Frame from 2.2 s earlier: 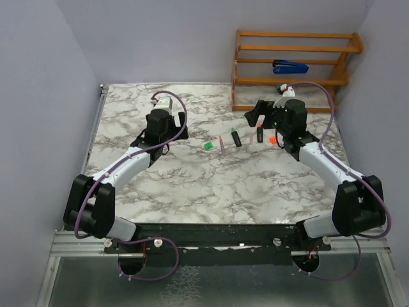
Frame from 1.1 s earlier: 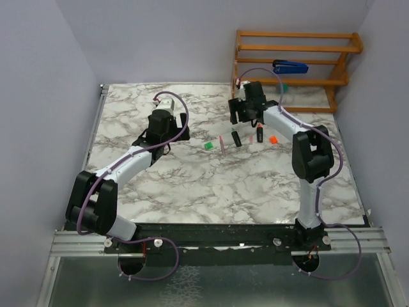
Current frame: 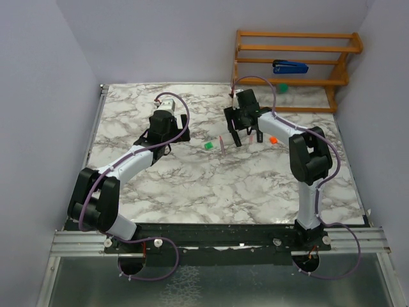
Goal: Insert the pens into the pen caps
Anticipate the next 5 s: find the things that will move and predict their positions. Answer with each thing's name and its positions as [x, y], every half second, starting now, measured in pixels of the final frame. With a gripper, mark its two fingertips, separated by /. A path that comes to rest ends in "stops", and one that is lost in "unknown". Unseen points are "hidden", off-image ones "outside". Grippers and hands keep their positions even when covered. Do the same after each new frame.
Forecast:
black highlighter with green tip: [236, 138] [236, 138] [236, 138] [236, 138] [234, 134] [228, 129] [223, 128] [221, 125] [222, 125] [221, 128] [218, 135]
robot's left gripper: [169, 132]/[189, 131] [169, 132]/[189, 132] [169, 134]/[189, 133] [169, 134]/[189, 133] [183, 143]/[201, 143] [208, 144]/[224, 146] [215, 138]/[229, 140] [221, 137]/[230, 138] [226, 136]/[230, 136] [223, 138]/[225, 138] [220, 145]/[221, 146]
robot's right gripper: [229, 128]/[242, 124] [231, 133]/[242, 129] [231, 136]/[239, 133] [232, 134]/[235, 132] [232, 132]/[236, 131] [218, 119]/[223, 118] [219, 123]/[223, 122] [218, 122]/[222, 122] [219, 124]/[223, 123] [218, 125]/[222, 125] [213, 126]/[222, 124]

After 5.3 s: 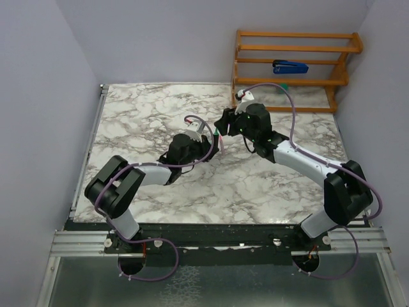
black highlighter with green tip: [216, 139] [200, 144] [184, 144] [180, 144] [179, 144] [181, 145] stops
robot's left gripper: [217, 148]/[219, 149] [201, 151]/[203, 151] [185, 152]/[187, 153] [182, 152]/[184, 153] [183, 153]/[185, 153] stops
robot's right gripper: [215, 122]/[226, 119] [221, 107]/[232, 108] [222, 108]/[233, 107] [214, 131]/[218, 122] [214, 130]/[218, 119] [215, 144]/[217, 132] [212, 147]/[213, 135] [208, 149]/[208, 137] [206, 152]/[206, 141] [205, 153]/[205, 144] [206, 153]/[206, 147]

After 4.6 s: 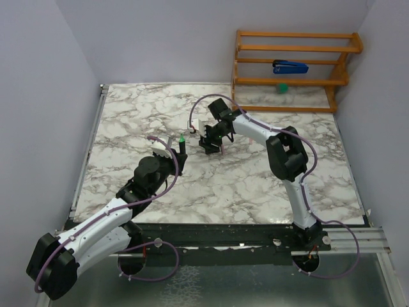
black highlighter with green tip: [182, 146] [182, 146] [182, 146] [183, 148] [187, 150] [192, 150] [198, 146] [202, 142] [205, 141] stops
green pen cap: hidden hidden hidden hidden [210, 127] [213, 117] [206, 121] [202, 124] stops
robot's left gripper: [185, 154]/[187, 155] [185, 154]/[187, 155] [185, 154]/[187, 155] [185, 155]/[187, 156] [187, 160]/[189, 160] [193, 157]/[195, 158] [198, 152]/[200, 152] [206, 147]/[208, 147] stops
robot's right gripper: [205, 154]/[205, 144] [206, 153]/[206, 148] [206, 152]/[206, 148] [205, 149]/[206, 144] [209, 122]/[212, 117] [211, 114]/[216, 111] [206, 117]/[210, 114] [199, 124]/[202, 121] [200, 123]/[204, 120] [201, 125]/[205, 121] [202, 125]/[206, 122]

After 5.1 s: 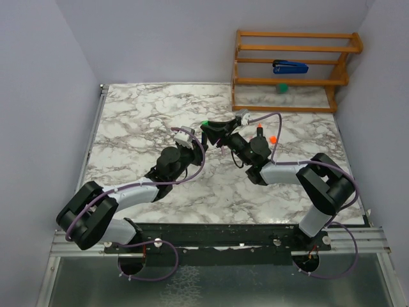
black highlighter with green tip: [204, 139] [206, 139] [206, 139] [206, 138] [207, 134] [207, 134] [204, 132] [217, 145] [225, 150] stops
green pen cap: [204, 125] [206, 120] [207, 120] [208, 122] [208, 122] [209, 123] [205, 120] [220, 135] [229, 141] stops
robot's left gripper: [207, 145]/[208, 145] [208, 146]/[210, 146] [208, 145]/[210, 146] [207, 143]/[209, 143] [209, 139]/[211, 140] [208, 139]/[210, 140] [205, 136]/[207, 137] [217, 151]/[218, 153] [227, 158]/[228, 159] stops
robot's right gripper: [202, 125]/[206, 122] [203, 118]/[207, 115] [203, 118]/[207, 115] [205, 123]/[209, 120] [205, 122]/[209, 120] [206, 123]/[210, 121] [202, 126]/[219, 117] [235, 117]/[238, 107] [232, 131]/[231, 122] [232, 133]/[230, 127] [231, 135]/[230, 127]

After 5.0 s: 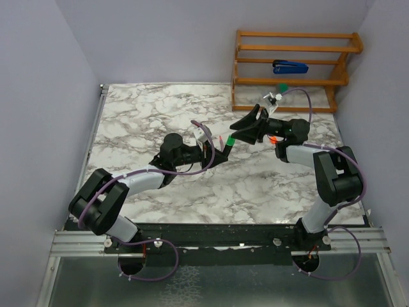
black highlighter with green tip: [227, 150] [226, 148] [226, 148] [226, 147] [224, 146] [223, 145] [221, 143] [219, 143] stops
green pen cap: [231, 140] [229, 139] [229, 138] [229, 138] [227, 136] [225, 135] [223, 134] stops
robot's left gripper: [227, 157]/[228, 158] [226, 156]/[227, 157] [226, 155]/[227, 157] [226, 154]/[227, 156] [223, 151]/[224, 152] [224, 151]/[225, 152] [221, 150]/[222, 151] [220, 150]/[220, 151] [218, 149]/[219, 151] stops
robot's right gripper: [231, 135]/[230, 127] [232, 135]/[230, 128] [230, 135]/[229, 132] [229, 135]/[228, 134] [227, 134]/[226, 132] [224, 133]/[224, 132] [223, 133]/[223, 131] stops

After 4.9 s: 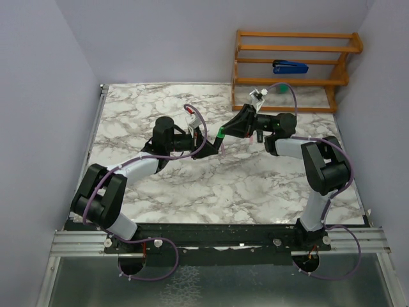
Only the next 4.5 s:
black highlighter with green tip: [217, 142] [216, 140] [215, 140] [214, 139] [213, 138] [214, 135] [213, 135] [209, 133] [206, 131] [202, 131]
green pen cap: [221, 132] [221, 131] [220, 131] [219, 130] [219, 129] [218, 126] [216, 125] [212, 123] [208, 121] [204, 121]
robot's left gripper: [218, 148]/[218, 149] [216, 146]/[216, 147] [214, 145]/[215, 146] [213, 144]/[213, 145] [212, 142]/[213, 143] [213, 140]/[214, 141] [215, 139]/[216, 140] [214, 137]/[215, 138] [211, 124]/[212, 125] [195, 130]/[196, 131]
robot's right gripper: [220, 133]/[220, 131] [220, 132]/[220, 130] [220, 132]/[219, 130] [220, 131]/[219, 130] [219, 130]/[219, 128] [219, 128]/[218, 126] [216, 128]/[215, 126] [213, 129]/[213, 127] [212, 155]/[204, 145] [236, 121]/[237, 112]

